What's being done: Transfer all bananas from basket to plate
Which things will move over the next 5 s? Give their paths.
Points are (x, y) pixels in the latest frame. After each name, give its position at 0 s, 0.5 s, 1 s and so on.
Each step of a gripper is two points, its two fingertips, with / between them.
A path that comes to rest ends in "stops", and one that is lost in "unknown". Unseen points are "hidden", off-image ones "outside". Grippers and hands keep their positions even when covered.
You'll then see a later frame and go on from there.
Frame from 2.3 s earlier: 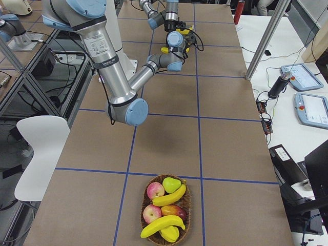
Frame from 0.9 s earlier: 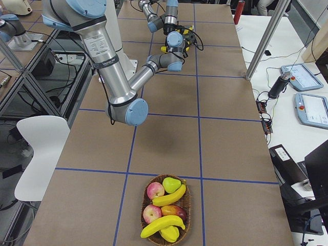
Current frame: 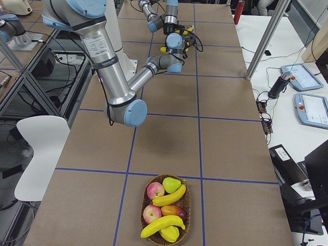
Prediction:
yellow banana: (174, 51) (174, 51) (174, 51) (175, 52) (177, 54) (179, 53) (182, 47) (185, 37) (186, 31) stops
robot's left gripper: (166, 54)/(167, 52) (166, 54)/(167, 53) (166, 55)/(167, 54) (166, 56)/(167, 55) (166, 56)/(167, 55) (168, 56)/(169, 55) (172, 51)/(173, 50) (177, 36)/(178, 35) (179, 31)/(180, 32) (178, 29)/(178, 31) (177, 29)/(177, 31)
robot's right gripper: (182, 48)/(184, 53) (182, 48)/(184, 53) (181, 48)/(184, 53) (181, 46)/(184, 53) (180, 43)/(184, 55) (184, 48)/(188, 61) (200, 62)/(202, 76) (210, 84)/(210, 97) (210, 100)/(209, 113) (209, 104)/(208, 117) (209, 105)/(208, 117)

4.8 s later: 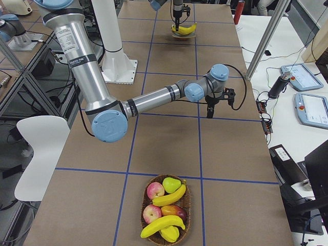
robot's left gripper: (177, 28)/(177, 31) (177, 30)/(177, 32) (178, 30)/(177, 33) (179, 27)/(178, 33) (184, 24)/(183, 31) (187, 23)/(187, 31) (187, 25)/(186, 32) (186, 27)/(185, 34) stops
robot's right gripper: (209, 105)/(208, 117) (209, 104)/(208, 117) (209, 104)/(208, 117) (209, 104)/(208, 117) (210, 113)/(211, 127) (211, 151)/(216, 167) (198, 186)/(205, 204) (179, 202)/(184, 221) (172, 207)/(177, 226) (171, 209)/(175, 227) (169, 212)/(173, 227)

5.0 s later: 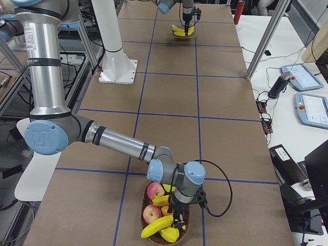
large yellow banana: (162, 224) (164, 223) (169, 215) (182, 191) (195, 167) (206, 147) hidden hidden hidden hidden (201, 55)
robot's right gripper: (169, 212)/(173, 227) (168, 216)/(171, 227) (174, 214)/(176, 222) (181, 214)/(184, 222) (200, 183)/(203, 192) (212, 135)/(212, 143) (215, 103)/(215, 110) (219, 82)/(220, 89) (221, 65)/(221, 71) (215, 56)/(216, 61) (206, 53)/(206, 58)

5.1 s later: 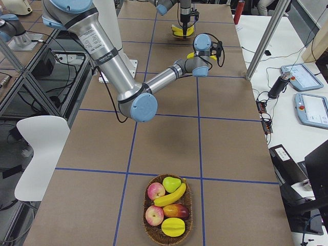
large yellow banana: (201, 55) (196, 52) (190, 49) (185, 45) (180, 42) (173, 37) (167, 31) (164, 27) (160, 25) (158, 24) (157, 24)
robot's left gripper: (185, 33)/(184, 38) (182, 35)/(182, 39) (179, 35)/(178, 37) (173, 34)/(170, 33) (173, 32)/(171, 29) (172, 28)/(172, 20) (166, 25)/(166, 14) (159, 26)/(160, 14) (157, 27)/(159, 15) (153, 29)/(155, 17) (150, 30)/(151, 18)
robot's right gripper: (204, 52)/(204, 57) (197, 51)/(196, 57) (192, 46)/(192, 51) (186, 40)/(187, 46) (181, 39)/(182, 44) (176, 34)/(176, 40) (170, 27)/(170, 33) (166, 24)/(167, 29) (161, 21)/(162, 27) stops

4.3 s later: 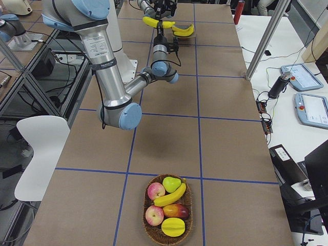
large yellow banana: (158, 24) (158, 24) (157, 24) (157, 24) (156, 24) (156, 25) (155, 26) (157, 26) (163, 24) (175, 24) (190, 23)
robot's left gripper: (155, 28)/(157, 16) (151, 30)/(153, 17) (149, 30)/(151, 18) (149, 30)/(150, 21) (149, 29)/(150, 23) (149, 30)/(150, 24) (148, 30)/(149, 25) (149, 28)/(150, 23) (155, 27)/(156, 22) (168, 29)/(169, 25) (186, 29)/(187, 26)
robot's right gripper: (161, 20)/(162, 26) (161, 20)/(161, 25) (160, 20)/(161, 25) (159, 21)/(160, 26) (159, 21)/(160, 26) (159, 19)/(159, 26) (158, 18)/(158, 29) (159, 20)/(159, 32) (165, 25)/(166, 37) (188, 35)/(188, 50) (204, 63)/(204, 79)

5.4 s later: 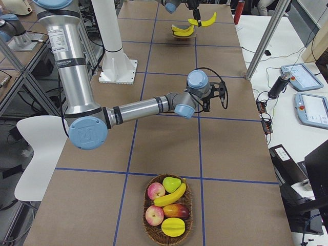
large yellow banana: (203, 22) (200, 23) (196, 24) (194, 26) (191, 30) (189, 32) (187, 33) (185, 34) stops
robot's left gripper: (199, 27)/(200, 26) (200, 24)/(200, 25) (192, 25)/(192, 27) (189, 29)/(190, 31) (186, 32)/(187, 34) (185, 32)/(186, 34) (183, 33)/(184, 35) (181, 30)/(183, 35) (182, 27)/(183, 32) (184, 27)/(185, 32) (184, 28)/(185, 33)
robot's right gripper: (209, 92)/(209, 108) (205, 117)/(206, 131) (200, 126)/(202, 140) (199, 127)/(202, 141) (200, 126)/(202, 140) (200, 127)/(203, 140) (201, 127)/(203, 140) (201, 127)/(203, 140) (200, 133)/(202, 147) (197, 154)/(203, 169) (189, 170)/(196, 187)

